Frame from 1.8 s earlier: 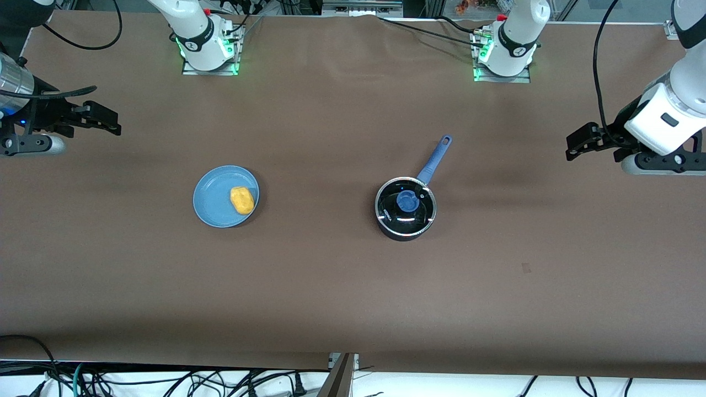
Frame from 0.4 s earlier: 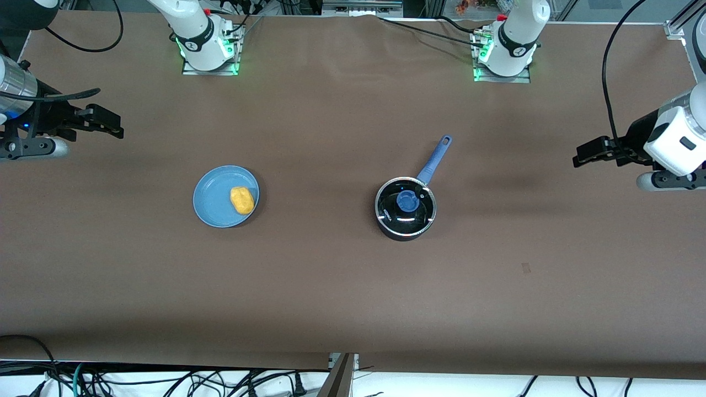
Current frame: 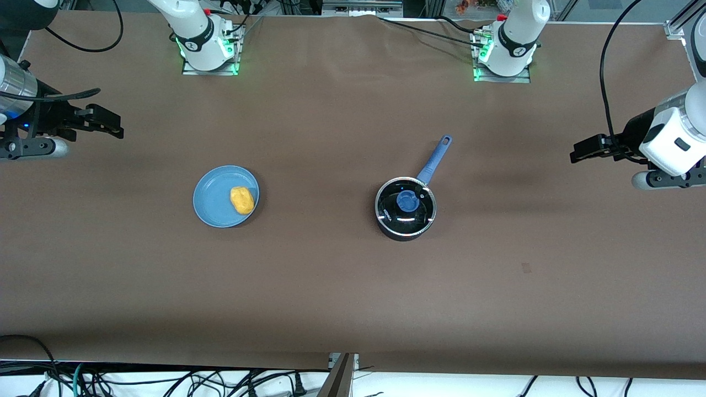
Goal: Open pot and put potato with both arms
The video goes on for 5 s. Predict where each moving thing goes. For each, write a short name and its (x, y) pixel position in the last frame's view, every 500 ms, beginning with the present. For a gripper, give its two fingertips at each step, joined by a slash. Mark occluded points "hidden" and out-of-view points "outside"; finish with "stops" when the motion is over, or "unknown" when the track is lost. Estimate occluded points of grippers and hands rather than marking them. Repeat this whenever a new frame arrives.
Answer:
yellow potato: (242, 200) (242, 200) (242, 200) (242, 200) (242, 200) (242, 200) (242, 200) (242, 200) (235, 204) (227, 210) (219, 207)
robot's left gripper: (572, 158)/(612, 156) (578, 161)/(616, 157) (590, 159)/(631, 155) (589, 162)/(632, 158) (573, 161)/(615, 159) (563, 161)/(605, 160) (561, 169)/(603, 168) (560, 170)/(603, 169) (557, 171)/(599, 171) (551, 172)/(593, 172) (551, 173)/(592, 173)
robot's right gripper: (77, 137)/(121, 135) (81, 139)/(123, 137) (111, 155)/(150, 152) (145, 178)/(182, 173) (176, 189)/(210, 182) (212, 209)/(241, 201) (221, 208)/(249, 201) (222, 206)/(250, 199) (224, 204)/(250, 198) (225, 206)/(243, 202) (187, 203)/(210, 198)

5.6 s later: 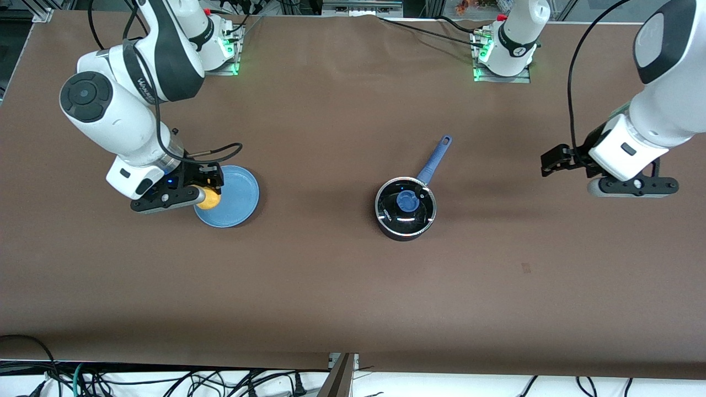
yellow potato: (207, 197) (214, 196) (221, 197) (226, 198) (227, 199) (234, 197) stops
robot's left gripper: (543, 172)/(585, 173) (492, 173)/(530, 170) (452, 176)/(487, 171) (423, 182)/(457, 173) (404, 195)/(436, 185) (400, 204)/(430, 193) (393, 207)/(421, 195) (395, 210)/(424, 198) (396, 211)/(422, 199) (396, 210)/(419, 199) (392, 209)/(416, 197)
robot's right gripper: (194, 196)/(217, 192) (200, 194)/(224, 191) (207, 192)/(231, 191) (217, 195)/(239, 194) (217, 196)/(240, 194) (223, 194)/(246, 192) stops

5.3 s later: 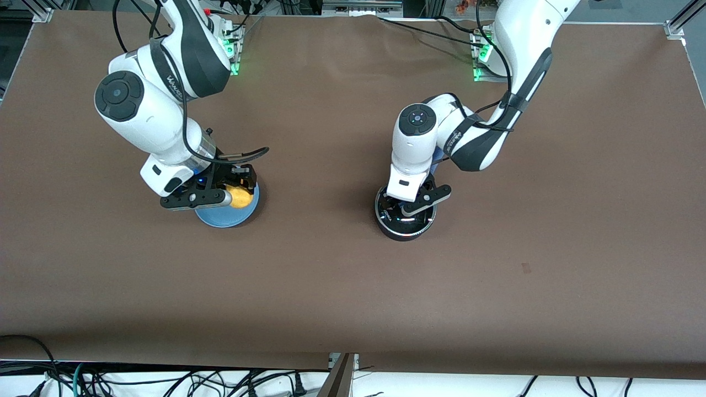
yellow potato: (238, 196) (238, 196) (238, 196) (238, 197) (270, 205) (307, 204) (344, 196) (368, 195) (382, 199) (396, 204) (395, 206)
glass lid with blue knob: (405, 206) (404, 208) (403, 209) (402, 213) (409, 221) (439, 228) (476, 233) (503, 234) (522, 231) (541, 228) (538, 220)
robot's left gripper: (391, 209)/(415, 198) (392, 211)/(413, 201) (395, 210)/(411, 203) (396, 213)/(409, 206) (400, 222)/(413, 216) (428, 229)/(442, 222) (468, 238)/(483, 232) (513, 237)/(528, 233) (538, 234)/(553, 232) (536, 230)/(550, 228) (531, 222)/(545, 220)
robot's right gripper: (228, 194)/(250, 192) (228, 194)/(250, 192) (228, 194)/(250, 192) (228, 195)/(251, 192) (260, 203)/(282, 201) (293, 205)/(313, 206) (337, 189)/(356, 193) (374, 189)/(390, 195) (386, 197)/(402, 203) (392, 200)/(408, 205) (392, 203)/(407, 208)

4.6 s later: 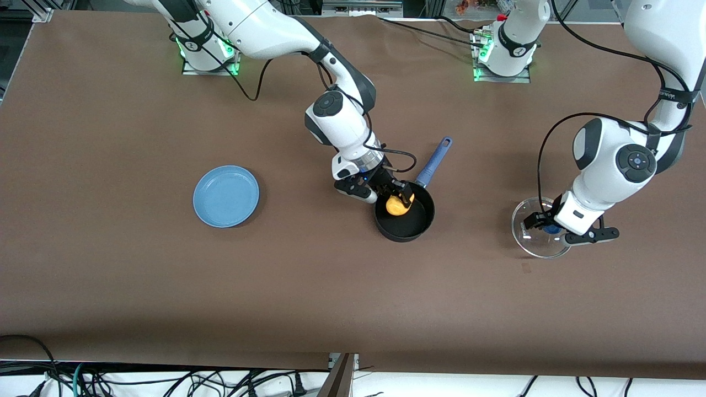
glass lid with blue knob: (544, 227) (537, 220) stops
robot's left gripper: (535, 229)/(550, 227) (530, 221)/(543, 219) (527, 215)/(541, 214) (530, 216)/(543, 215) (527, 216)/(544, 215) (530, 220)/(558, 217) (532, 223)/(562, 220) (537, 217)/(571, 212) (573, 205)/(612, 197) (612, 169)/(656, 160) (619, 153)/(666, 147)
robot's right gripper: (393, 201)/(408, 206) (392, 202)/(408, 207) (384, 201)/(410, 209) (334, 209)/(367, 212) (241, 221)/(279, 213) (129, 206)/(171, 202) (82, 167)/(126, 167) (69, 146)/(116, 145) (77, 145)/(123, 145) stops

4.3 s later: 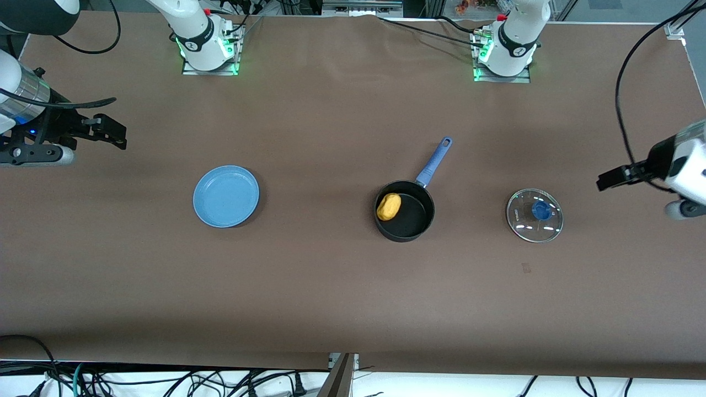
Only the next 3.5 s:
robot's left gripper: (600, 185)/(641, 176) (620, 158)/(666, 149) (621, 155)/(669, 151) (593, 168)/(636, 165) (583, 160)/(625, 157) stops
robot's right gripper: (78, 146)/(123, 146) (79, 147)/(125, 146) (75, 145)/(120, 145) (74, 144)/(119, 144) (74, 143)/(120, 142) (68, 143)/(114, 142) (54, 142)/(100, 143) (50, 142)/(96, 143)

